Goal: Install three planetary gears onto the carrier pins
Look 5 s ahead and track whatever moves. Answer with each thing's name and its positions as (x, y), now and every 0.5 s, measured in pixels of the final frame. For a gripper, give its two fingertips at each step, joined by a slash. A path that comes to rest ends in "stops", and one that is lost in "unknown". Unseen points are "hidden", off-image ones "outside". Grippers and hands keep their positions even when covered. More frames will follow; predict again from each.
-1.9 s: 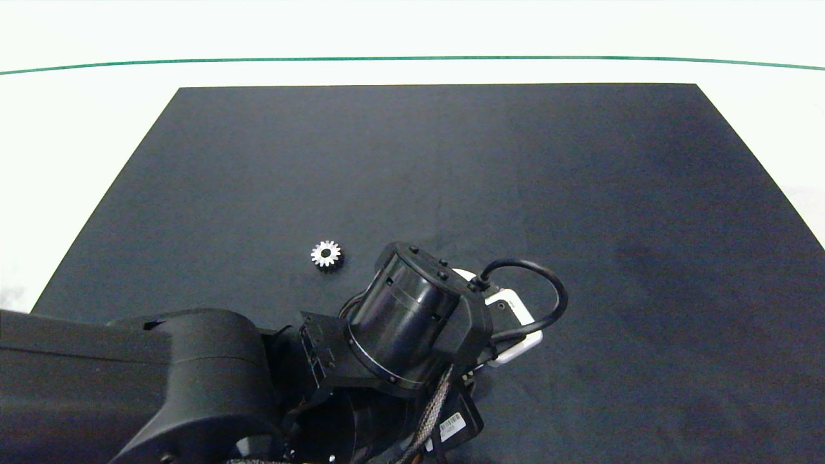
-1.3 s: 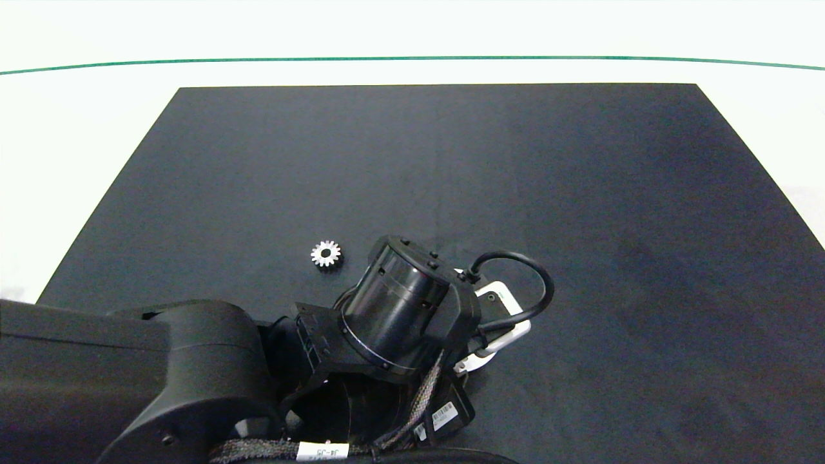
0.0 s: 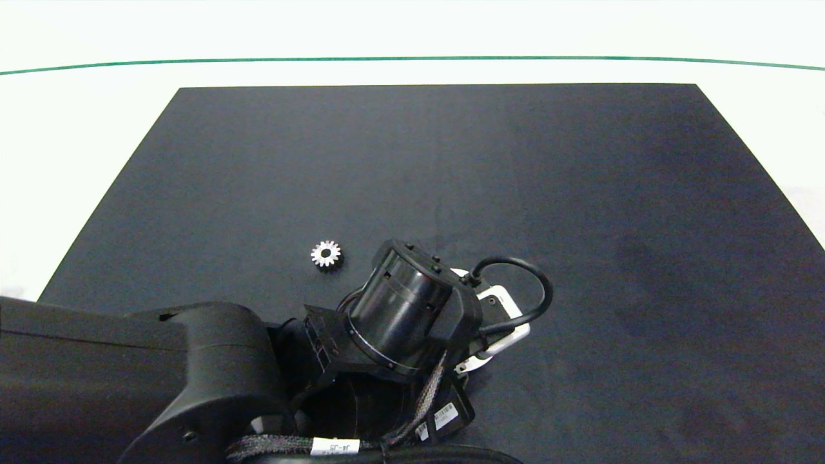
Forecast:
black robot gripper: (449, 367)/(431, 335) (450, 365)/(432, 333) (450, 365)/(432, 333) (447, 368)/(430, 336) (447, 371)/(428, 335) (457, 380)/(422, 325) (456, 384)/(410, 318) (420, 341)/(374, 281) (387, 302)/(344, 251) (372, 294)/(330, 246) (356, 286)/(317, 241)

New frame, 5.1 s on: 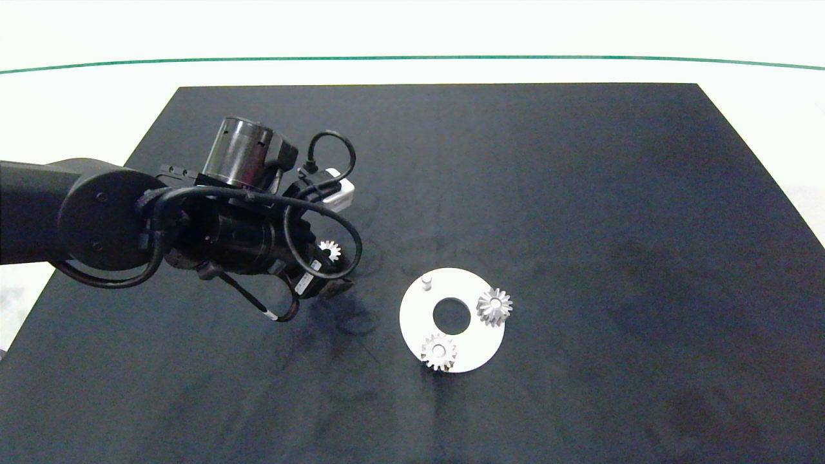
small silver gear: (326, 254) (326, 254) (326, 254) (326, 254) (327, 253) (331, 255) (334, 258) (334, 258) (335, 262) (341, 263) (343, 263)
black robot gripper: (352, 284)/(313, 240) (353, 287)/(313, 242) (357, 287)/(315, 242) (354, 284)/(317, 243) (342, 269)/(319, 244) (341, 267)/(321, 245) (343, 269)/(324, 247) (343, 270)/(324, 248) (344, 273)/(325, 251) (354, 267)/(336, 249) (358, 269)/(339, 249)

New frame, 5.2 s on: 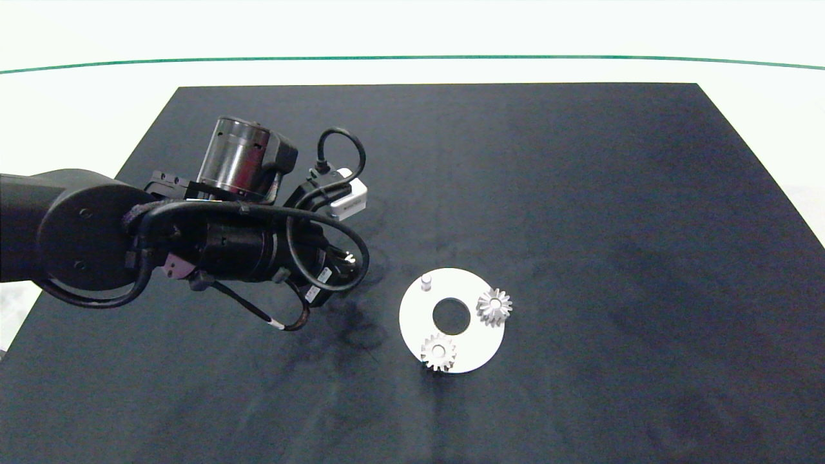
black robot gripper: (358, 271)/(338, 249) (361, 281)/(330, 248) (363, 291)/(323, 248) (363, 291)/(324, 248) (362, 288)/(326, 248) (361, 286)/(327, 249) (358, 281)/(330, 250) (354, 276)/(333, 252) stops

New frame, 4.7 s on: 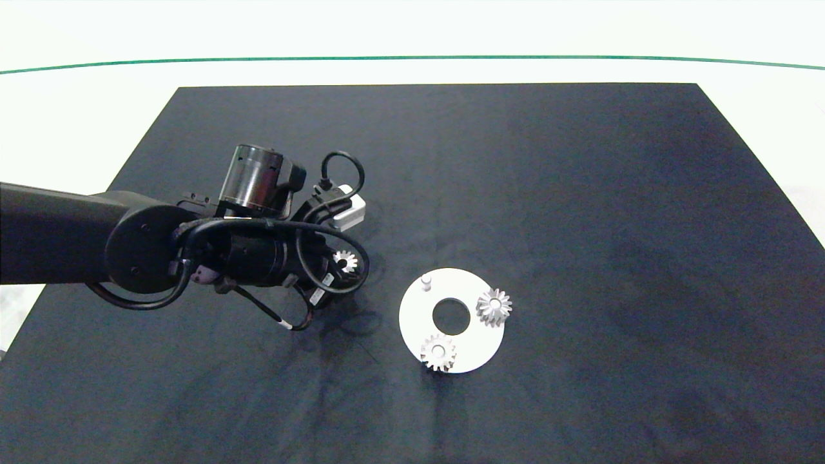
small silver gear: (344, 263) (344, 260) (371, 264) (403, 271) (431, 273) (433, 276) (430, 274) stops
black robot gripper: (353, 275)/(334, 253) (355, 273)/(334, 249) (382, 277)/(360, 252) (415, 287)/(393, 259) (442, 290)/(420, 262) (444, 292)/(423, 264) (441, 289)/(420, 262) stops

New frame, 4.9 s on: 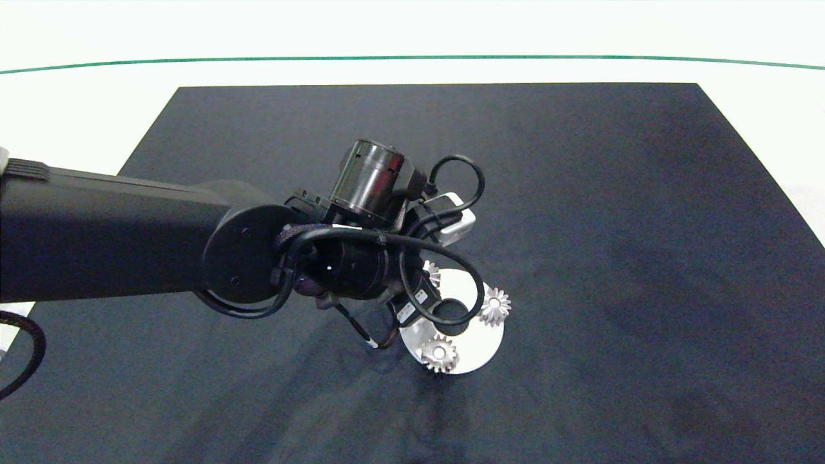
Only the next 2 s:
black robot gripper: (436, 291)/(415, 266) (440, 297)/(411, 263) (446, 307)/(404, 256) (345, 282)/(300, 233) (226, 272)/(174, 223)

